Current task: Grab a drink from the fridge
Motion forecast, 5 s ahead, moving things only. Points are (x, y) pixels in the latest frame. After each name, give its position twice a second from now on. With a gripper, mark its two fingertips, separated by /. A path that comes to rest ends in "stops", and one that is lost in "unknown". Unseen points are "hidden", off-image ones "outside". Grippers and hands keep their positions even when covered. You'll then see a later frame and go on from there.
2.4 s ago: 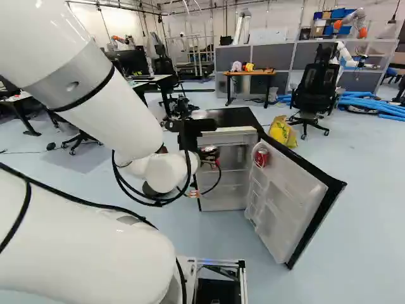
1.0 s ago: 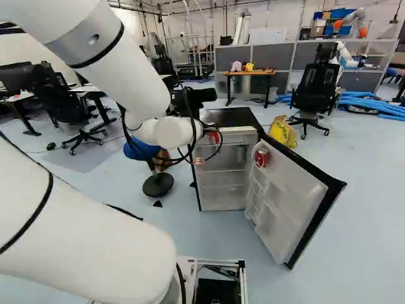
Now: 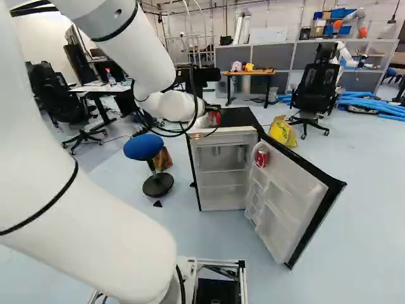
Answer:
red soda can: (215, 117) (215, 113) (215, 110) (215, 107) (216, 106) (215, 107) (215, 109) (215, 113) stops
robot gripper: (208, 115)/(221, 114) (208, 111)/(221, 111) (208, 108)/(221, 107) (209, 105)/(221, 104) (209, 104)/(221, 103) (209, 105)/(221, 105) (209, 107)/(221, 107) (208, 111)/(220, 111) (208, 112)/(220, 112) (202, 112)/(226, 113) (201, 114)/(229, 116)

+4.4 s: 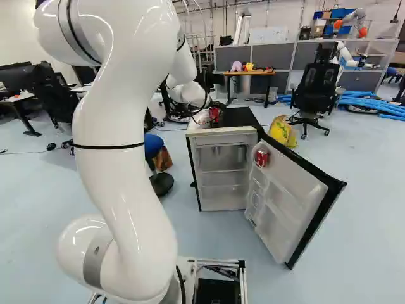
robot gripper: (202, 111)/(225, 112) (200, 113)/(228, 115) (204, 116)/(232, 119) (208, 118)/(236, 124) (211, 120)/(240, 129) (219, 122)/(249, 133) (229, 125)/(259, 139) (240, 125)/(269, 141) (250, 126)/(278, 143) (259, 127)/(288, 146) (269, 128)/(298, 147)

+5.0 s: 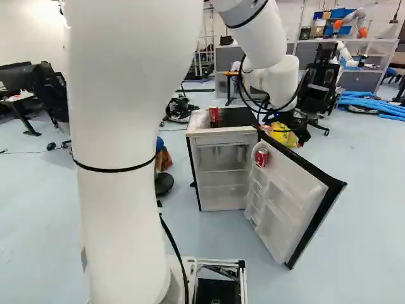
black mini fridge door: (292, 194) (292, 194) (292, 194) (292, 194) (292, 194) (292, 194) (292, 194) (292, 194) (292, 194) (286, 196) (276, 199)
robot gripper: (269, 128)/(298, 147) (278, 129)/(308, 149) (284, 130)/(313, 151) (288, 132)/(316, 153) (289, 135)/(315, 155) (288, 140)/(313, 160) (287, 145)/(311, 166) (287, 147)/(311, 167) (286, 149)/(311, 170) (284, 152)/(308, 174) (281, 156)/(304, 181)

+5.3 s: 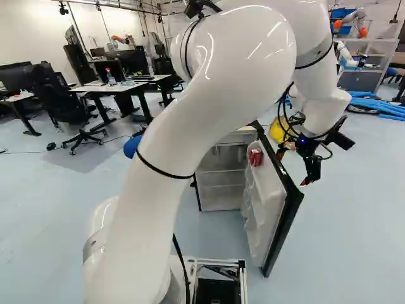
black mini fridge door: (270, 199) (259, 199) (251, 198) (243, 197) (236, 195) (231, 192) (228, 189) (227, 187) (227, 186) (226, 184) (225, 181)
robot gripper: (278, 159)/(301, 185) (272, 164)/(293, 190) (263, 168)/(285, 194) (254, 170)/(275, 196) (244, 172)/(265, 198) (237, 173)/(258, 197) (229, 172)/(254, 193) (223, 171)/(252, 189) (218, 169)/(250, 181) (210, 164)/(243, 172) (203, 160)/(236, 164)

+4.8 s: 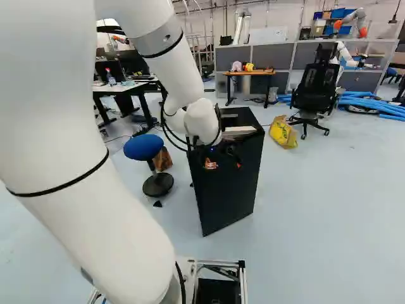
black mini fridge door: (225, 182) (225, 179) (224, 177) (224, 176) (224, 174) stops
robot gripper: (206, 161)/(239, 167) (200, 157)/(233, 160) (197, 153)/(230, 155) (196, 149)/(229, 151) (195, 148)/(228, 149) (195, 146)/(227, 148) (194, 144)/(227, 146) (194, 143)/(226, 144) (192, 143)/(225, 144) (191, 139)/(223, 139) (191, 128)/(224, 128)

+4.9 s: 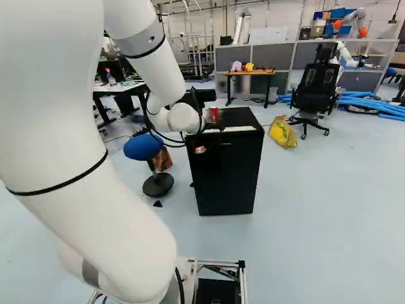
robot gripper: (190, 129)/(223, 129) (192, 125)/(225, 125) (194, 121)/(226, 121) (196, 117)/(227, 117) (197, 117)/(227, 117) (198, 116)/(228, 116) (199, 114)/(228, 114) (199, 114)/(228, 114) (200, 116)/(228, 116) (201, 115)/(228, 115) (204, 114)/(224, 114)

